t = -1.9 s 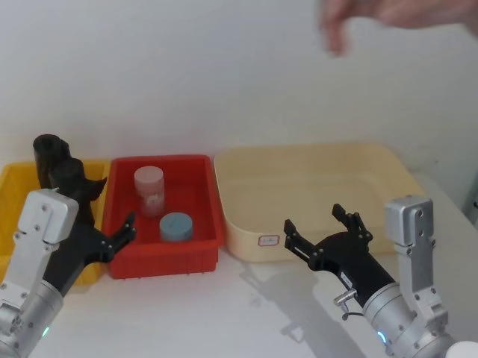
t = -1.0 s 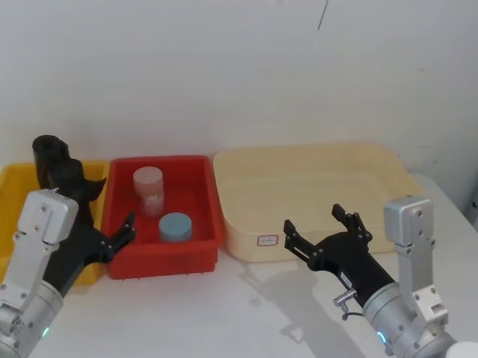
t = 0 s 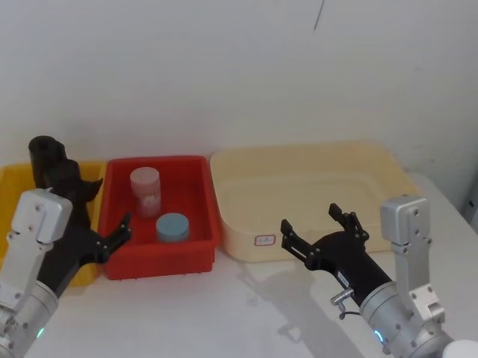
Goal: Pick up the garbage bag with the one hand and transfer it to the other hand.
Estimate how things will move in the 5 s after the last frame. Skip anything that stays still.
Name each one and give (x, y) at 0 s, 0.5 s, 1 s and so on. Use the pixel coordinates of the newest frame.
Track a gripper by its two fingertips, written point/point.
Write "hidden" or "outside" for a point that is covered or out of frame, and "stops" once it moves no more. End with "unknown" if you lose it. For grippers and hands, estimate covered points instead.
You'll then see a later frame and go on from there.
black garbage bag roll: (72, 204) (72, 204) (72, 204) (72, 204) (72, 204) (71, 204) (70, 203) (88, 169) (106, 134) (127, 109) (160, 115)
robot's left gripper: (80, 191)/(132, 213) (50, 196)/(103, 214) (41, 189)/(92, 203) (51, 176)/(100, 190) (56, 160)/(103, 177) (65, 156)/(97, 168) (68, 156)/(93, 165) (79, 140)/(104, 151) (103, 76)/(130, 90) (129, 49)/(155, 64) (165, 62)/(189, 75)

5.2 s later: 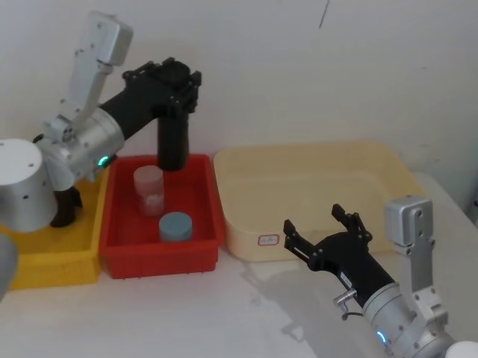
black garbage bag roll: (173, 116) (202, 116) (211, 118) (214, 119) (215, 119) (216, 119) (215, 119) (213, 119) (213, 119) (214, 119) (217, 119)
robot's left gripper: (179, 61)/(202, 74) (206, 62)/(229, 75) (217, 64)/(240, 76) (221, 65)/(243, 76) stops
robot's right gripper: (284, 220)/(330, 203) (284, 218)/(330, 202) (267, 209)/(313, 192) (241, 198)/(286, 180) (225, 184)/(269, 165) (207, 174)/(251, 155) (191, 160)/(235, 142) (181, 150)/(224, 133) (178, 146)/(221, 131) (179, 143)/(222, 130) (187, 139)/(224, 129)

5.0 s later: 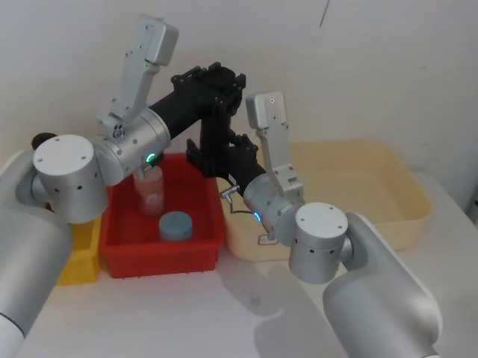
black garbage bag roll: (217, 119) (220, 119) (238, 117) (256, 114) (276, 115) (295, 129) (301, 158) (297, 195) (286, 205) (276, 216) (273, 220)
robot's left gripper: (222, 65)/(244, 76) (222, 65)/(244, 76) (219, 63)/(248, 78) (212, 61)/(253, 82) (195, 60)/(237, 80) (168, 61)/(213, 79) (131, 76)/(178, 90) (91, 96)/(139, 107) (73, 104)/(122, 114) (68, 107)/(117, 117) (66, 107)/(116, 117)
robot's right gripper: (187, 139)/(224, 129) (196, 136)/(218, 130) (197, 136)/(220, 130) (212, 127)/(235, 123) (258, 132)/(281, 128) (279, 146)/(301, 141) (281, 154)/(309, 145) (275, 160)/(318, 145) (275, 160)/(317, 144) (262, 158)/(303, 140) (229, 161)/(265, 139)

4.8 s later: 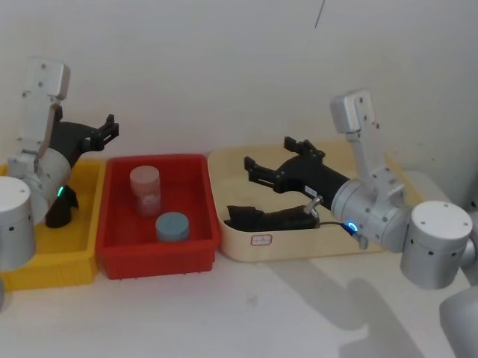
clear jar with blue lid: (175, 238) (175, 238) (175, 238) (175, 238) (175, 238) (176, 236) (176, 232) (178, 216) (202, 177) (231, 179) (235, 194)
robot's right gripper: (245, 158)/(283, 137) (199, 177)/(233, 149) (164, 217)/(194, 184) (151, 225)/(181, 191) (151, 230)/(180, 198) (154, 230)/(183, 199) (157, 225)/(178, 203) (157, 216)/(177, 197) (183, 157)/(205, 142) (222, 138)/(245, 125) (234, 149)/(269, 133)

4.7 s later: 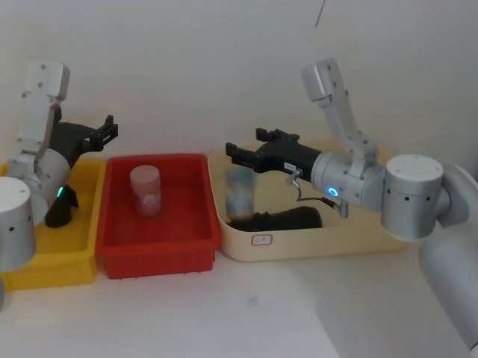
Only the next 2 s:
clear jar with blue lid: (240, 194) (232, 194) (225, 193) stops
robot's left gripper: (66, 108)/(115, 118) (68, 109)/(118, 118) (100, 118)/(145, 129) (121, 127)/(165, 139) (127, 130)/(170, 141)
robot's right gripper: (228, 144)/(256, 129) (235, 150)/(270, 133) (224, 170)/(260, 148) (214, 185)/(251, 160) (211, 189)/(248, 163)

